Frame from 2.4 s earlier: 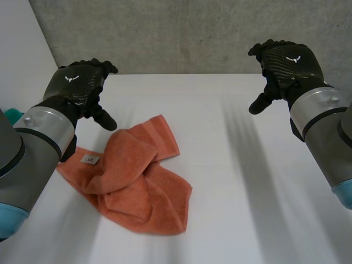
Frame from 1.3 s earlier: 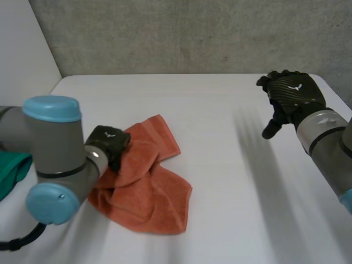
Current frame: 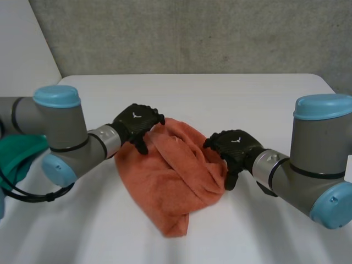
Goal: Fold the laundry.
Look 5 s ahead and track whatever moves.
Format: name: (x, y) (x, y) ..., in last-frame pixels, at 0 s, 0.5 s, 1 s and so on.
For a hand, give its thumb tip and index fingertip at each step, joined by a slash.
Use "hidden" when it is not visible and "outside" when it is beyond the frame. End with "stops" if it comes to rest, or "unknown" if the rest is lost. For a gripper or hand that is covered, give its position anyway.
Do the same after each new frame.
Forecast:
orange towel: (171, 172) (173, 170) (155, 160) (137, 149) (139, 135) (176, 132) (190, 165) (193, 174) (190, 175) (189, 135) (187, 84)
left robot hand: (145, 152)/(163, 122) (156, 150)/(170, 132) (118, 127)/(136, 101) (91, 108)/(110, 76) (76, 94)/(93, 58) (77, 100)/(86, 66) (114, 131)/(123, 110) (120, 146)/(128, 126) (119, 148)/(127, 129) (110, 103)/(118, 84) (100, 47)/(106, 28)
right robot hand: (229, 188)/(205, 146) (225, 175)/(212, 153) (223, 169)/(196, 142) (212, 171)/(184, 141) (220, 152)/(204, 125) (270, 112)/(250, 89) (269, 136)/(251, 101) (258, 187)/(243, 147) (266, 178)/(253, 151) (282, 119)/(271, 96) (298, 52)/(290, 29)

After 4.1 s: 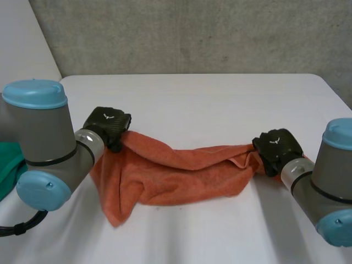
orange towel: (190, 175) (188, 125) (187, 74) (182, 119) (190, 138) (193, 139) (191, 124) (200, 143) (206, 35) (191, 98) (198, 158)
left robot hand: (119, 148)/(127, 129) (108, 92)/(115, 73) (97, 36)/(104, 16) (123, 125)/(131, 103) (117, 160)/(126, 135) (98, 169)/(106, 146) (52, 133)/(60, 105) (64, 120)/(74, 96) outside (102, 146)/(109, 123) (72, 199)/(91, 173)
right robot hand: (268, 173)/(256, 150) (285, 106)/(275, 82) (301, 38)/(294, 15) (274, 118)/(263, 98) (290, 157)/(277, 137) (301, 158)/(290, 138) (333, 117)/(328, 92) (334, 114)/(320, 92) outside (286, 134)/(273, 114) (331, 187)/(310, 165)

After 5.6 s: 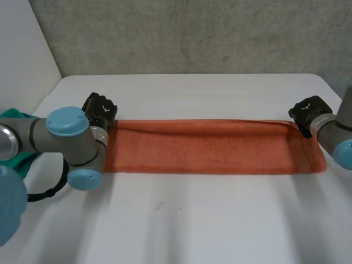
orange towel: (209, 147) (205, 147) (205, 147) (228, 148) (242, 153) (207, 155) (201, 156) stops
left robot hand: (111, 127)/(115, 111) (114, 109)/(122, 86) (108, 152)/(118, 108) (106, 151)/(116, 104) (105, 150)/(115, 102) (103, 150)/(113, 103) (119, 150)/(131, 100) (143, 151)/(157, 101) (141, 152)/(151, 109) (149, 150)/(162, 106) (164, 155)/(182, 109)
right robot hand: (305, 135)/(291, 116) (314, 97)/(313, 53) (310, 174)/(295, 141) (351, 152)/(349, 135) (307, 120)/(289, 99) (176, 160)/(146, 136) (185, 174)/(154, 142) (240, 173)/(219, 139) (243, 181)/(228, 156) (245, 184)/(230, 159) (246, 183)/(230, 158)

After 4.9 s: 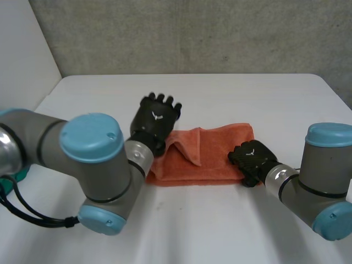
orange towel: (201, 156) (200, 156) (198, 155) (216, 157) (201, 157) (200, 160) (201, 162) (200, 162) (196, 161) (187, 157) (201, 142)
left robot hand: (161, 152)/(179, 105) (173, 166)/(194, 123) (140, 135)/(149, 98) (136, 143)/(147, 98) (123, 142)/(134, 90) (172, 124)/(181, 69) (173, 175)/(183, 129) (154, 160)/(167, 105) (141, 172)/(152, 115) (146, 170)/(158, 113) (170, 157)/(191, 98)
right robot hand: (246, 183)/(230, 158) (246, 183)/(230, 158) (251, 183)/(237, 159) (273, 175)/(258, 151) (190, 175)/(172, 154) (227, 151)/(209, 104) (228, 171)/(212, 133) (252, 179)/(241, 138) (231, 197)/(221, 157) (213, 179)/(205, 149) (222, 145)/(216, 123)

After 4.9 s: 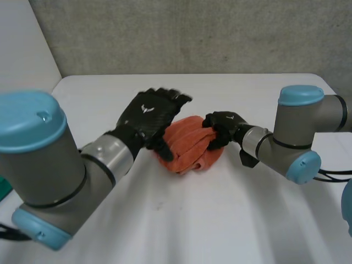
orange towel: (189, 145) (249, 130) (308, 115) (332, 115) stops
green towel: (17, 148) (17, 148) (17, 148) (17, 148) (17, 148) hidden (17, 148) (67, 152) (131, 157) (181, 161) (181, 161)
left robot hand: (169, 158)/(190, 99) (175, 152)/(195, 93) (180, 145)/(199, 87) (183, 146)/(203, 88) (181, 149)/(201, 89) (140, 126)/(151, 64) (53, 139)/(62, 100) (80, 154)/(90, 121) (137, 167)/(148, 133) (168, 157)/(177, 122) (186, 165)/(200, 115)
right robot hand: (211, 147)/(204, 125) (266, 138)/(263, 117) (322, 128)/(323, 108) outside outside (254, 110)/(242, 62) (220, 173)/(200, 127) (225, 177)/(205, 132) (241, 164)/(224, 118) (254, 147)/(239, 100) (247, 159)/(233, 119)

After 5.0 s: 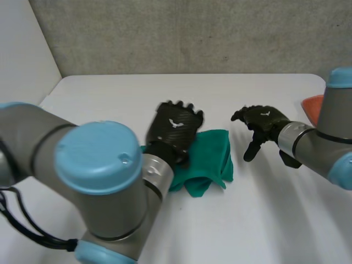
green towel: (181, 161) (175, 154) (174, 151) (172, 147) (170, 151) (175, 161) (175, 161) (176, 160) (172, 147) (184, 98) (235, 110)
left robot hand: (186, 165)/(200, 115) (171, 160)/(182, 125) (142, 146)/(151, 118) (114, 133)/(120, 110) (98, 139)/(103, 115) (123, 166)/(133, 127) (135, 161)/(141, 131) (122, 151)/(132, 125) (104, 134)/(115, 102) (102, 80)/(107, 50) (112, 121)/(122, 86)
right robot hand: (247, 159)/(233, 119) (246, 156)/(234, 117) (243, 142)/(231, 110) (239, 128)/(228, 104) (235, 142)/(219, 117) (240, 163)/(214, 119) (262, 170)/(237, 127) (262, 160)/(237, 121) (247, 141)/(225, 112) (261, 68)/(251, 45) (259, 114)/(247, 92)

